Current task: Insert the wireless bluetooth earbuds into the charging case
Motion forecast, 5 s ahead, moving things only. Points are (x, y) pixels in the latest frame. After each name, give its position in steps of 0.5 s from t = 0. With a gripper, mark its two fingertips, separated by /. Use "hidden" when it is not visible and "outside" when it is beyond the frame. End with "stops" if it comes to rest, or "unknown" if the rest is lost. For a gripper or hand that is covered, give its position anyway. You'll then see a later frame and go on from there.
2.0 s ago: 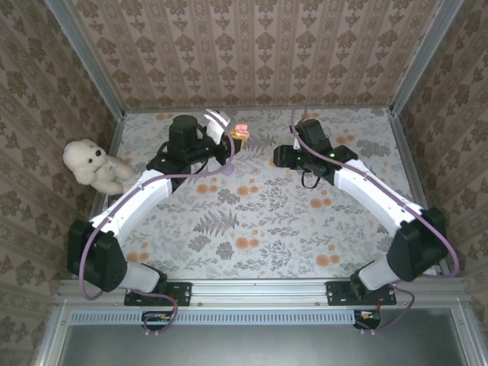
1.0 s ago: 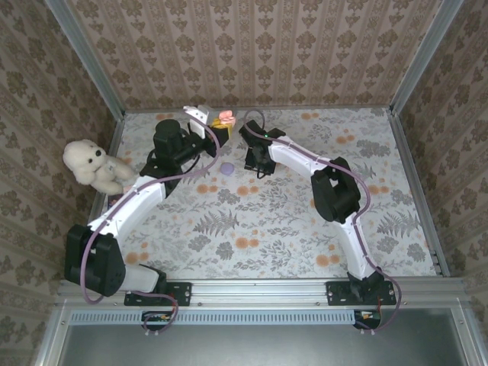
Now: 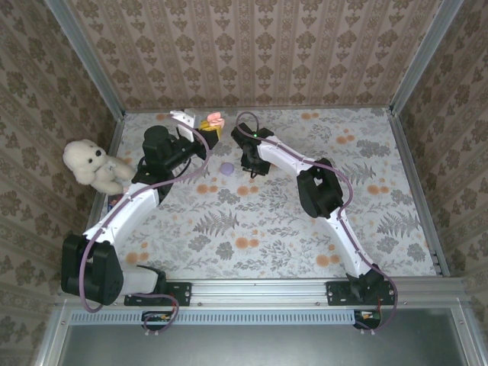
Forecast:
pink charging case: (215, 120) (216, 122) (217, 124) (220, 127) stops
robot's left gripper: (215, 125)/(218, 127) (215, 125)/(218, 127) (217, 129)/(220, 131) (221, 132)/(224, 135) stops
robot's right gripper: (252, 170)/(260, 172) (255, 171)/(258, 172) (259, 173)/(262, 173) (264, 193)/(267, 193) (261, 201)/(270, 200) (257, 191)/(266, 190) (260, 199)/(270, 198) (259, 196)/(268, 197) stops

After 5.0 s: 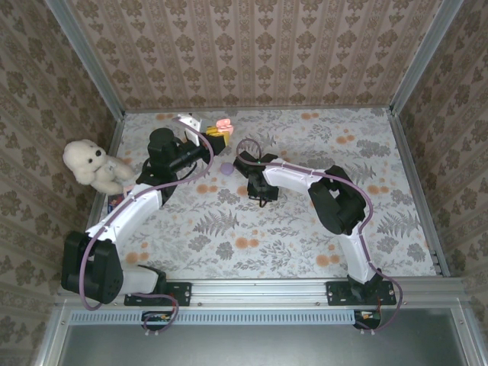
pink charging case: (224, 127) (224, 127) (241, 134) (253, 145) (252, 134) (253, 129) (255, 126) (257, 127) stops
robot's left gripper: (224, 131)/(227, 134) (224, 132)/(227, 134) (238, 136)/(240, 139) (251, 146)/(253, 151) (249, 136)/(252, 141) (253, 133)/(256, 137) (255, 130)/(258, 135) (258, 132)/(261, 137) stops
robot's right gripper: (261, 198)/(266, 198) (265, 195)/(268, 196) (269, 156)/(273, 157) (285, 126)/(290, 126) (271, 122)/(275, 121) (265, 122)/(268, 121) (258, 126)/(261, 125) (260, 123)/(263, 122) (261, 123)/(264, 122) (259, 125)/(262, 124) (258, 129)/(261, 128)

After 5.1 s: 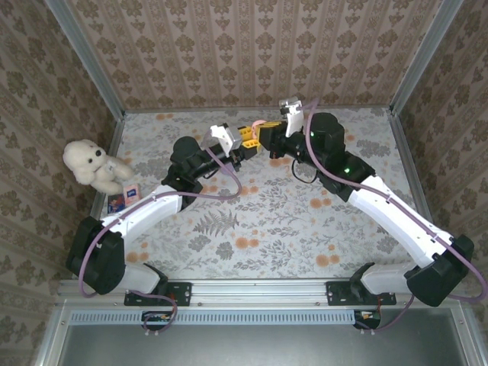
pink charging case: (259, 129) (258, 127) (258, 127) (259, 128) (259, 127) (259, 128) (259, 128) (258, 128) (254, 128) (247, 128) (240, 127)
pink earbud: hidden hidden hidden hidden (256, 127) hidden hidden hidden hidden hidden (237, 128)
robot's left gripper: (259, 134)/(262, 139) (258, 132)/(261, 137) (258, 133)/(261, 137) (258, 133)/(261, 137) (258, 132)/(261, 137) (258, 133)/(261, 138) (258, 133)/(261, 138) (258, 133)/(261, 138) (258, 133)/(261, 138) (257, 133)/(260, 138) (240, 131)/(243, 136)
robot's right gripper: (257, 129)/(260, 128) (254, 128)/(257, 127) (256, 130)/(259, 128) (254, 132)/(261, 129) (258, 129)/(270, 124) (259, 123)/(280, 121) (253, 129)/(277, 128) (252, 130)/(276, 129) (256, 129)/(279, 129) (260, 128)/(283, 128) (287, 131)/(307, 140)

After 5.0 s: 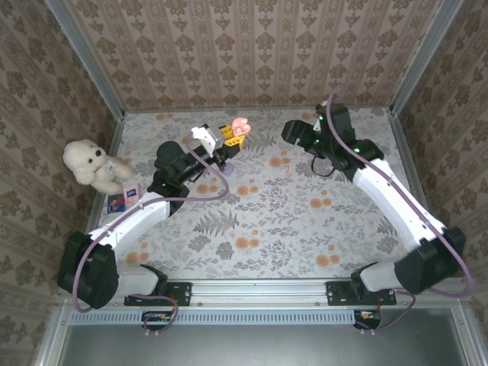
pink earbud: (288, 169) (288, 169) (288, 169) (288, 169) hidden hidden hidden (268, 201) (268, 201) hidden hidden
robot's right gripper: (286, 131)/(307, 140) (279, 157)/(295, 160) (281, 162)/(293, 163) (283, 166)/(292, 167) (284, 170)/(288, 170) (270, 191)/(274, 191) (264, 199)/(273, 195) (263, 195)/(277, 195) (265, 198)/(276, 200) (266, 202)/(275, 204) (268, 202)/(273, 203)

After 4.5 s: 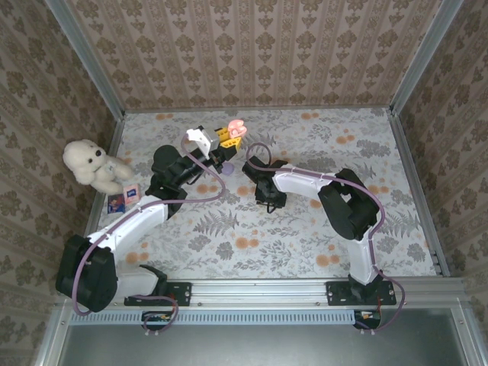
pink charging case: (236, 128) (237, 129) (237, 130) (239, 131) (244, 134) (249, 138) stops
pink earbud: (233, 129) (234, 130) (234, 130) (236, 132) (241, 135) (246, 138) stops
robot's left gripper: (235, 133)/(239, 137) (235, 133)/(239, 137) (235, 133)/(239, 137) (238, 136)/(241, 141) (247, 145)/(249, 149) (250, 143)/(253, 148) stops
robot's right gripper: (266, 202)/(275, 204) (268, 202)/(273, 203) (272, 193)/(277, 194) (279, 160)/(285, 160) (275, 125)/(282, 124) (259, 133)/(265, 131) (258, 133)/(264, 131) (256, 133)/(262, 132) (257, 136)/(262, 134) (255, 139)/(259, 136) (254, 142)/(260, 138)

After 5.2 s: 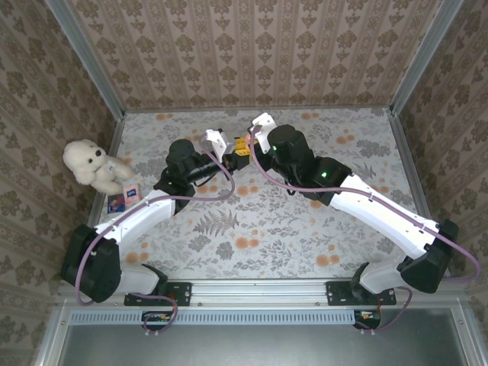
pink charging case: (252, 140) (252, 139) (252, 141) (251, 142) (243, 141) (239, 141) (236, 140) stops
pink earbud: (249, 140) (249, 139) (250, 141) (249, 142) (241, 141) (237, 141) (233, 140) stops
robot's left gripper: (252, 145)/(254, 150) (252, 144)/(254, 148) (252, 146)/(255, 150) (249, 147)/(252, 151) (242, 145)/(245, 149) (238, 145)/(241, 149) (234, 144)/(237, 147) stops
robot's right gripper: (253, 143)/(261, 137) (253, 142)/(263, 137) (253, 146)/(264, 140) (274, 151)/(290, 147) (289, 169)/(302, 173) (281, 175)/(292, 179) (281, 181)/(292, 185) (281, 184)/(290, 188) (282, 185)/(289, 188) stops

